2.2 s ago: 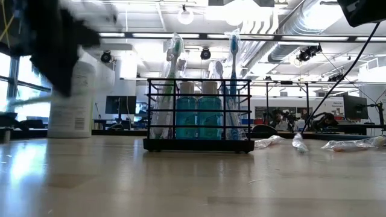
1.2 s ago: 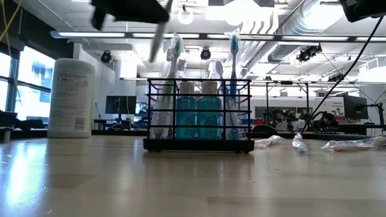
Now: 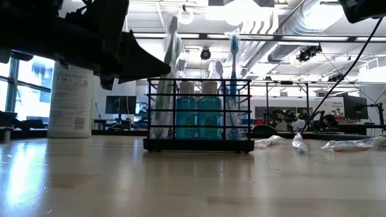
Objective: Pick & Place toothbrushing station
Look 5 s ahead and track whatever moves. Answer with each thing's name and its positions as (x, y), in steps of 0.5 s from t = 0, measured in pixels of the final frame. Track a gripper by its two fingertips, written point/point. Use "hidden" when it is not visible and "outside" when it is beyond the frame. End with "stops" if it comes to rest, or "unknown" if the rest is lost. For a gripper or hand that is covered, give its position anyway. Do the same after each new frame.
wrapped green toothbrush: (166, 74) (167, 77) (168, 75) (171, 77) (173, 78) (175, 81) stops
robot's left gripper: (168, 70)/(168, 69) (169, 76)/(169, 75) (170, 85)/(170, 84) (168, 88)/(171, 85) (169, 85)/(172, 81) (170, 76)/(173, 72) (171, 71)/(174, 67) (144, 36)/(149, 33) (131, 21)/(135, 17) (122, 22)/(127, 21) (126, 3)/(129, 4)
robot's right gripper: outside/(363, 13) outside/(363, 13) outside/(363, 14) outside/(363, 14) outside/(363, 14) outside/(363, 14) outside/(363, 14) outside/(363, 15) (360, 95)/(353, 97) outside (355, 97)/(380, 101)

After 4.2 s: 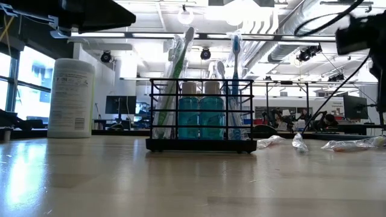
wrapped orange toothbrush: (353, 144) (353, 144) (353, 144) (353, 144) (348, 144) (343, 143) (355, 143) (320, 84) (285, 25) (264, 28) (242, 31)
robot's left gripper: (131, 21)/(135, 18) (117, 10)/(122, 11) (137, 4)/(139, 5) (148, 34)/(149, 35) (149, 47)/(150, 48) (150, 53)/(151, 54) (148, 59)/(149, 60) (151, 63)/(151, 64) (150, 79)/(150, 80) stops
robot's right gripper: (381, 110)/(380, 111) outside (346, 98)/(373, 102) (350, 127)/(380, 129) (342, 146)/(369, 149) (331, 146)/(353, 147) (345, 148)/(348, 148) (332, 125)/(332, 125) (284, 22)/(284, 22) outside outside

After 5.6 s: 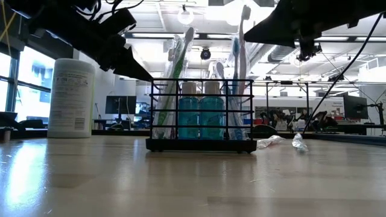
wrapped orange toothbrush: (242, 63) (235, 81) (232, 84) (230, 86) stops
wrapped green toothbrush: (299, 143) (299, 143) (299, 143) (299, 143) (299, 143) (299, 143) (299, 143) (299, 143) (300, 143) (317, 138) (329, 124)
robot's left gripper: (152, 79)/(153, 79) (152, 80)/(152, 80) (152, 80)/(152, 80) (152, 80)/(152, 80) (150, 82)/(150, 82) (147, 87)/(147, 87) stops
robot's right gripper: (245, 38)/(245, 38) (236, 60)/(236, 60) (232, 68)/(232, 68) (226, 70)/(228, 73) (254, 35)/(255, 41) (296, 60)/(299, 71) (294, 101)/(312, 112) (289, 130)/(309, 137) (295, 149)/(314, 154) (312, 153)/(313, 153) (306, 118)/(306, 118)

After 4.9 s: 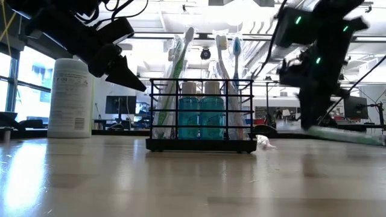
wrapped green toothbrush: (330, 134) (306, 69) (268, 17) (238, 13) (238, 23) (237, 32) (233, 59) (238, 76) (240, 82) stops
robot's left gripper: (146, 89)/(146, 89) (145, 89)/(146, 89) (145, 89)/(146, 89) (148, 85)/(148, 85) (149, 84)/(149, 84) (149, 85)/(149, 84) (145, 82)/(145, 81) (144, 81)/(145, 81) (145, 80)/(145, 80) (146, 79)/(146, 79) (148, 75)/(149, 75)
robot's right gripper: (304, 128)/(304, 128) (289, 65)/(289, 65) outside outside (241, 9)/(241, 9) (239, 1)/(239, 1) (226, 32)/(226, 33) (237, 56)/(237, 56) (239, 62)/(239, 63) (242, 62)/(242, 62) (244, 63)/(241, 68)

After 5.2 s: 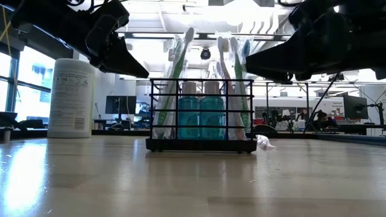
wrapped green toothbrush: (241, 85) (241, 74) (240, 78) stops
wrapped orange toothbrush: (263, 142) (263, 142) (263, 142) (263, 142) (263, 142) (263, 142) (263, 142) (261, 142) (260, 142) (271, 136) (297, 119)
robot's right gripper: (246, 60)/(242, 67) (264, 29)/(256, 35) (262, 56)/(269, 58) (269, 45)/(279, 53) (253, 86)/(262, 96) (256, 111)/(267, 119) (260, 120)/(272, 127) (257, 128)/(269, 135) (246, 144)/(260, 147) (260, 150)/(262, 149) (270, 132)/(270, 131)

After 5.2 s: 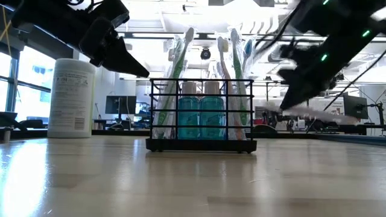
wrapped orange toothbrush: (308, 113) (322, 72) (336, 32) (339, 7) (326, 7) (312, 7) (304, 9) (300, 12) (299, 15) (297, 19) (291, 24)
robot's left gripper: (149, 74)/(149, 74) (158, 51)/(157, 50) outside outside outside outside outside outside outside outside outside
robot's right gripper: (281, 108)/(281, 108) (292, 56)/(292, 56) (296, 6)/(296, 7) outside outside outside outside outside outside outside outside

